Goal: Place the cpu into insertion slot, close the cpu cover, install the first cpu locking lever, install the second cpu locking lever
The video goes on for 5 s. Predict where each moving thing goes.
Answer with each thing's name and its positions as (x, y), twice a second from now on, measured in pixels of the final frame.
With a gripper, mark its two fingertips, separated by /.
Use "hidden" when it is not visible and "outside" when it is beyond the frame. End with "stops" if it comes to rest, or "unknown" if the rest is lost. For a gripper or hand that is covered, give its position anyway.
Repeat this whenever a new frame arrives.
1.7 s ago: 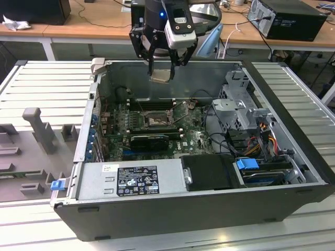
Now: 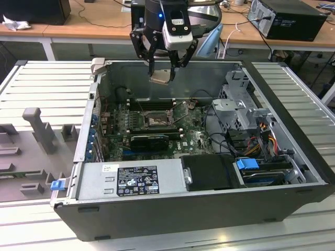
gripper: (171, 80)/(153, 76) (171, 80)/(153, 76) (171, 80)/(153, 76) (171, 81)/(154, 76) (171, 82)/(154, 76) (171, 83)/(155, 77) (171, 84)/(156, 78) (171, 86)/(157, 78) stops

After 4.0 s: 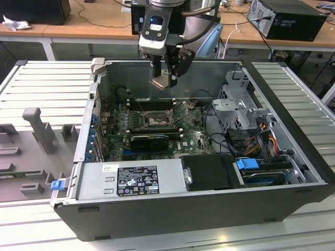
silver CPU chip: (162, 82) (163, 82) (163, 82) (163, 83) (163, 84) (163, 85) (164, 87) (164, 90) (165, 93) (165, 95) (164, 98)
gripper: (171, 87)/(158, 78) (171, 87)/(159, 79) (171, 88)/(159, 79) (171, 89)/(160, 79) (170, 90)/(162, 80) (169, 92)/(163, 81) (168, 95)/(164, 84) (167, 98)/(165, 87) (167, 100)/(166, 89) (167, 102)/(166, 91) (165, 104)/(163, 93)

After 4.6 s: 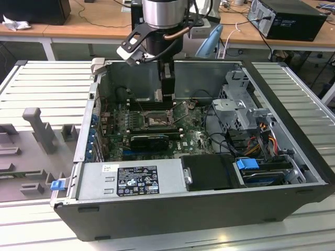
silver CPU chip: (165, 96) (163, 99) (162, 102) (161, 104) (160, 106) (160, 108) (160, 110) (159, 111) (158, 112) (158, 112) (157, 114)
gripper: (167, 102)/(165, 91) (164, 104)/(163, 93) (164, 107)/(162, 96) (162, 111)/(161, 100) (162, 113)/(161, 102) (162, 115)/(160, 104) (162, 117)/(160, 106) (161, 117)/(159, 107) (160, 118)/(158, 107) (159, 119)/(157, 109) (158, 121)/(157, 111)

